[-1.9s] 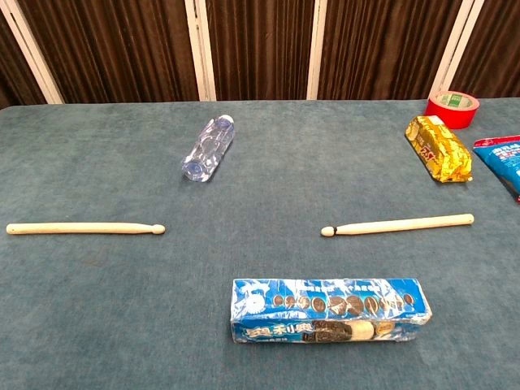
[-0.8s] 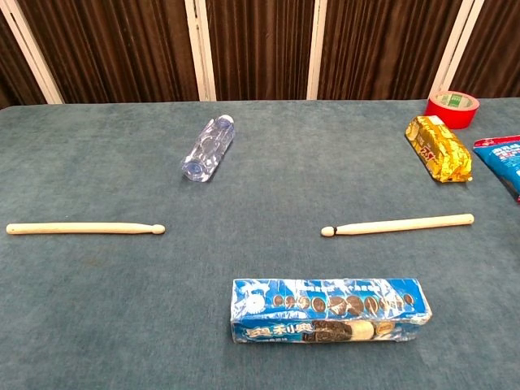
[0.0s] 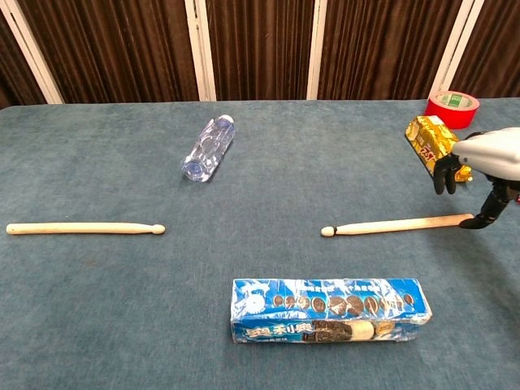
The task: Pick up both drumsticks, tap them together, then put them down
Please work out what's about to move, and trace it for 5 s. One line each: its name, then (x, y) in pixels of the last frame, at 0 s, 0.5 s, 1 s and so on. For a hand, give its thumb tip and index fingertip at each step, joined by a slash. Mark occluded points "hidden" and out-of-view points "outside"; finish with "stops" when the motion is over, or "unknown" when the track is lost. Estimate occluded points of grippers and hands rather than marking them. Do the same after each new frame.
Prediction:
wooden drumstick with black ring: (398, 225) (398, 225) (398, 225) (398, 225) (398, 225) (398, 225) (397, 224) (396, 224) (396, 224) (390, 220) (384, 208)
right robot hand: (461, 225)/(440, 193) (448, 228)/(429, 200) (448, 228)/(435, 206) (444, 230)/(438, 215) (428, 232)/(424, 217) (417, 228)/(413, 216) (414, 227)/(413, 216) (413, 229)/(411, 217) (413, 231)/(411, 218) (406, 227)/(405, 214) (399, 216)/(399, 203)

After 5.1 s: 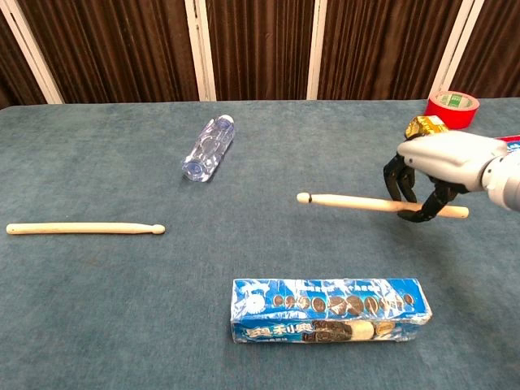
wooden drumstick with black ring: (383, 205) (414, 126) (404, 111) (414, 103) (416, 107) (421, 108) (427, 108) (431, 109) (433, 109) stops
plain wooden drumstick: (85, 228) (85, 228) (85, 228) (85, 228) (85, 228) (87, 226) (86, 227) (84, 227) (78, 226) (73, 224) (73, 220)
left robot hand: outside outside outside (31, 229)/(32, 209) (36, 236)/(31, 219) (60, 231)/(54, 215) (62, 236)/(59, 221) (59, 240)/(55, 223) (55, 240)/(45, 223) (50, 238)/(39, 221) (47, 238)/(43, 222)
right robot hand: (398, 214)/(397, 201) (431, 139)/(431, 125) (422, 127)/(424, 114) (432, 119)/(433, 104) (434, 122)/(435, 108) (438, 122)/(439, 108) (443, 122)/(444, 108) (446, 122)/(447, 108) (447, 121)/(449, 107) stops

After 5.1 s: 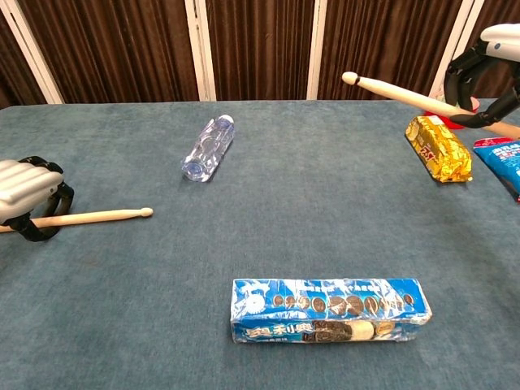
wooden drumstick with black ring: (435, 106) (437, 106) (437, 107) (438, 106) (441, 102) (444, 103) (446, 103) (446, 103) (447, 102) (450, 92) (458, 70)
plain wooden drumstick: (73, 219) (71, 221) (72, 219) (72, 219) (71, 220) (71, 221) (69, 222) (71, 219) (76, 206) (85, 177) (111, 119)
left robot hand: (47, 238)/(44, 222) (47, 236)/(45, 220) (47, 235)/(45, 219) (52, 224)/(49, 205) (56, 228)/(51, 212) (51, 233)/(48, 216) (48, 235)/(44, 218) (48, 232)/(42, 215) (56, 217)/(46, 202) (69, 187)/(56, 174) (95, 137)/(79, 124)
right robot hand: (450, 119)/(452, 106) (453, 118)/(454, 105) (453, 120)/(454, 106) (454, 118)/(455, 104) (455, 115)/(457, 101) (458, 115)/(459, 101) (459, 115)/(461, 101) (459, 115)/(461, 101) (460, 113)/(461, 99) (462, 104)/(463, 90) (469, 82)/(472, 68)

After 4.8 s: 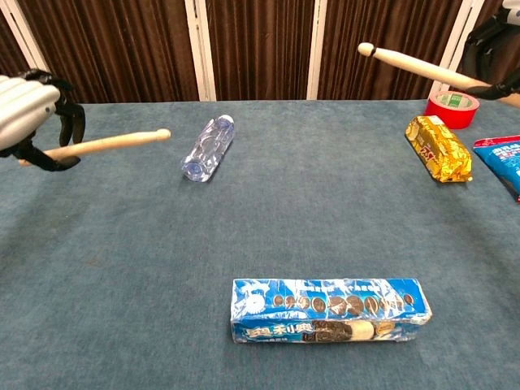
wooden drumstick with black ring: (455, 79) (463, 57) (421, 36) (364, 33) (327, 48) (307, 51) (308, 49) (343, 48) (404, 97) (445, 162) (443, 187)
plain wooden drumstick: (94, 146) (136, 78) (196, 64) (227, 58) (235, 59) (245, 58) (247, 56) (217, 52) (124, 99) (52, 175) (54, 221)
left robot hand: (78, 160)/(63, 146) (119, 103)/(102, 89) (174, 101)/(163, 86) (210, 93)/(193, 85) (222, 94)/(204, 86) (236, 94)/(217, 87) (238, 95)/(220, 86) (202, 93)/(184, 82) (106, 130)/(90, 117) (36, 192)/(20, 179) (40, 229)/(34, 215)
right robot hand: (466, 91)/(469, 77) (472, 69)/(477, 55) (435, 51)/(441, 38) (377, 49)/(383, 37) (339, 62)/(343, 50) (323, 68)/(328, 55) (324, 65)/(329, 52) (358, 63)/(363, 50) (423, 110)/(423, 96) (466, 173)/(463, 158) (463, 197)/(460, 183)

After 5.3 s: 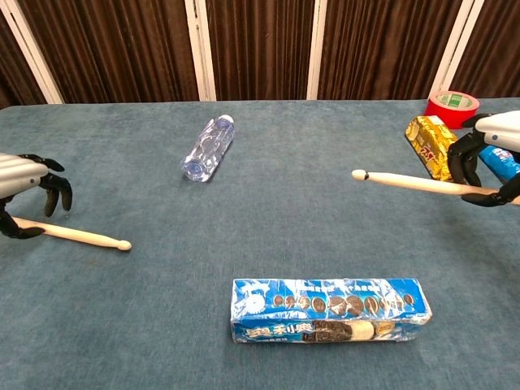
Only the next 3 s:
wooden drumstick with black ring: (443, 187) (438, 197) (424, 227) (420, 238) stops
left robot hand: (43, 231)/(48, 215) (36, 197)/(48, 177) outside outside outside outside outside
right robot hand: (462, 197)/(459, 183) (455, 207)/(453, 193) (441, 235)/(438, 222) (441, 235)/(436, 219) (445, 227)/(436, 204) outside outside

